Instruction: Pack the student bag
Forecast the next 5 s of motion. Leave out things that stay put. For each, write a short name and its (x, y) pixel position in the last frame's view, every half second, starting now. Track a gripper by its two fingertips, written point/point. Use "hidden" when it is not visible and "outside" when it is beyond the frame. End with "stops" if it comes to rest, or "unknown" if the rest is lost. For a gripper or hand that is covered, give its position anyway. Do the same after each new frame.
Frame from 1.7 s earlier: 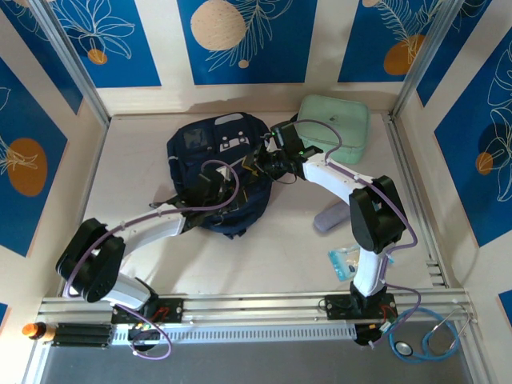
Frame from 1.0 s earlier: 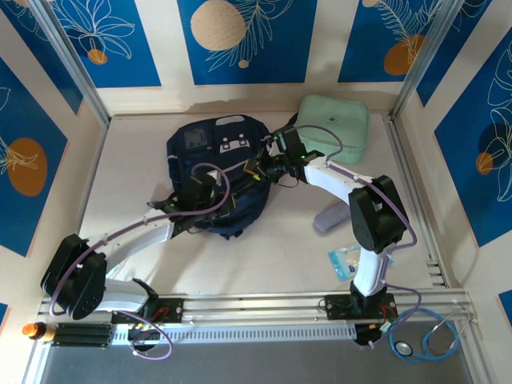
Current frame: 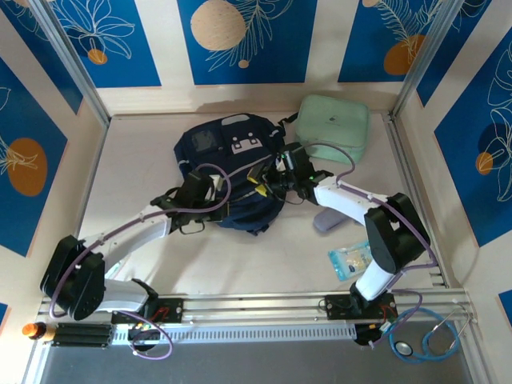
purple pencil case: (336, 215) (336, 215) (336, 215) (336, 215) (336, 215) (336, 215) (336, 215) (336, 215) (336, 215) (335, 214) (332, 204)
robot's left gripper: (226, 210)/(226, 210) (233, 210)/(233, 210) (224, 210)/(224, 210) (206, 202)/(206, 202) (193, 180)/(193, 180) (176, 174)/(191, 171) (166, 172)/(190, 166) (172, 169)/(195, 164) (177, 170)/(199, 166) (189, 173)/(210, 171) (230, 176)/(250, 188)
robot's right gripper: (251, 177)/(257, 185) (249, 179)/(254, 186) (255, 178)/(256, 179) (256, 176)/(257, 178) (255, 174)/(256, 175) (256, 175)/(268, 185) (312, 194)/(334, 207) (326, 205)/(347, 221) (321, 213)/(343, 229) (325, 215)/(338, 225) (321, 200)/(335, 210)

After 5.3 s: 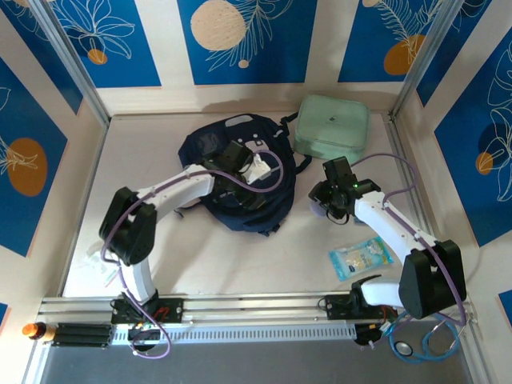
navy blue backpack: (240, 172) (239, 170) (238, 169) (238, 170) (242, 175) (246, 177) (240, 170) (238, 167) (242, 172) (250, 182) (259, 187)
purple pencil case: (329, 199) (327, 196) (326, 194) (322, 192) (297, 182) (269, 170) hidden hidden hidden hidden hidden
robot's left gripper: (246, 184)/(259, 200) (247, 182)/(254, 193) (250, 182)/(252, 184) (251, 183)/(251, 183) (249, 159)/(250, 159) (256, 149)/(256, 149) (257, 135)/(257, 135) (255, 134)/(256, 134) (246, 142)/(249, 144) (204, 157)/(222, 159) (199, 168)/(215, 163)
robot's right gripper: (318, 197)/(331, 207) (316, 193)/(329, 204) (315, 191)/(328, 202) (314, 191)/(327, 202) (290, 181)/(302, 190) (256, 175)/(267, 184) (239, 162)/(253, 176) (250, 174)/(259, 183) (244, 168)/(247, 172) (268, 181)/(273, 191) (282, 198)/(285, 203)

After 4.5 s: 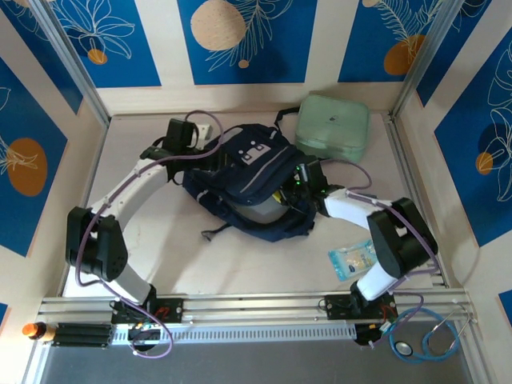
navy blue backpack: (250, 182) (259, 187) (268, 192) (262, 188) (253, 183) (245, 179) (246, 179) (246, 179) (247, 179) (245, 176) (242, 171)
robot's left gripper: (204, 157)/(221, 159) (199, 168)/(215, 163) (209, 179)/(222, 175) (210, 172)/(222, 169) (192, 164)/(204, 159) (179, 186)/(189, 177) (198, 193)/(203, 183) (198, 195)/(202, 186) (201, 190)/(205, 181) (200, 177)/(200, 177) (198, 178)/(198, 178)
robot's right gripper: (268, 181)/(274, 191) (283, 198)/(285, 204) (297, 199)/(298, 203) (299, 185)/(302, 189) (291, 177)/(296, 181) (304, 191)/(319, 201) (283, 187)/(297, 197) (277, 186)/(291, 196) (270, 184)/(283, 193) (265, 169)/(277, 176) (271, 155)/(288, 161)

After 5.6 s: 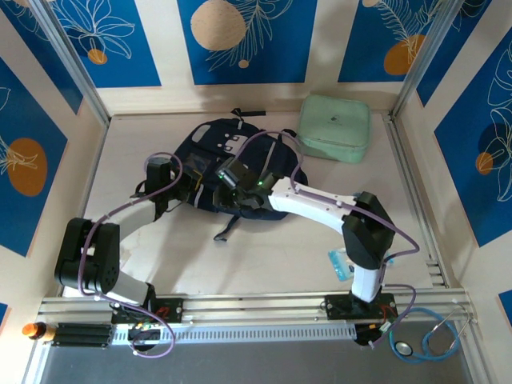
navy blue backpack: (242, 170) (242, 170) (242, 170) (241, 169) (241, 168) (241, 167) (236, 164) (230, 161) (225, 158) stops
robot's left gripper: (201, 178)/(201, 178) (201, 176)/(201, 175) (201, 175)/(201, 175) (202, 177)/(202, 176) (203, 176)/(203, 176) (199, 180)/(202, 173) (192, 187)/(196, 175) (200, 182)/(202, 174) (200, 182)/(202, 173) (205, 177)/(206, 173) (207, 176)/(207, 175)
robot's right gripper: (221, 198)/(234, 199) (218, 196)/(227, 197) (220, 194)/(227, 194) (227, 196)/(229, 196) (248, 204)/(249, 204) (263, 204)/(264, 204) (226, 190)/(226, 190) (220, 191)/(220, 191) (219, 191)/(219, 191) (219, 191)/(220, 191) (244, 195)/(244, 195)

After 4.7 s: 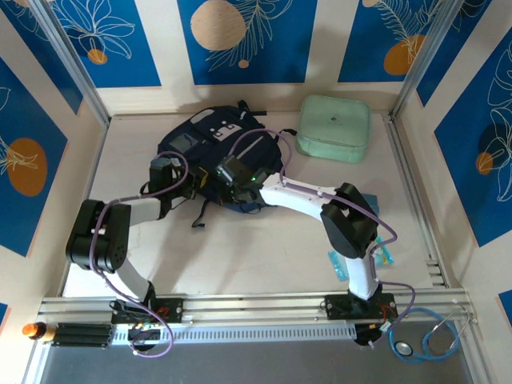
navy blue backpack: (225, 158) (226, 159) (227, 161) (228, 162) (225, 163) (225, 163) (225, 163) (225, 163) (225, 163) (226, 164) (212, 168)
robot's left gripper: (206, 175)/(206, 174) (207, 176)/(207, 175) (203, 169)/(203, 168) (186, 173)/(191, 165) (178, 186)/(183, 176) (191, 185)/(191, 182) (190, 185)/(190, 184) (189, 185)/(189, 185) (190, 184)/(190, 184) (177, 187)/(183, 179) (167, 198)/(174, 186)
robot's right gripper: (227, 195)/(227, 195) (256, 189)/(257, 189) (256, 182)/(256, 182) (222, 198)/(223, 198) (203, 195)/(203, 195) (203, 195)/(203, 195) (214, 198)/(215, 198) (246, 195)/(246, 195) (264, 183)/(265, 183) (263, 178)/(263, 178) (218, 196)/(218, 195)

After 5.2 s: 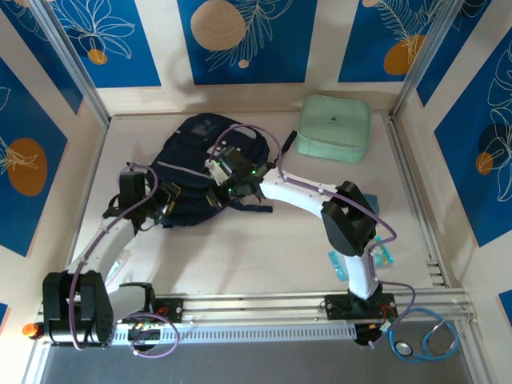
navy blue backpack: (206, 170) (205, 170) (206, 170) (209, 171) (212, 172) (214, 173) stops
robot's left gripper: (173, 202)/(178, 192) (178, 198)/(179, 194) (180, 197)/(180, 197) (180, 196)/(180, 196) (182, 197)/(182, 197) (196, 203)/(198, 200) (198, 209)/(204, 201) (199, 206)/(206, 198) stops
robot's right gripper: (211, 199)/(212, 199) (210, 201)/(211, 201) (232, 193)/(233, 192) (245, 179)/(253, 178) (235, 175)/(249, 175) (223, 173)/(240, 175) (220, 182)/(238, 182) (222, 195)/(240, 193) (234, 191)/(244, 189) (239, 190)/(248, 188) (241, 194)/(241, 193)

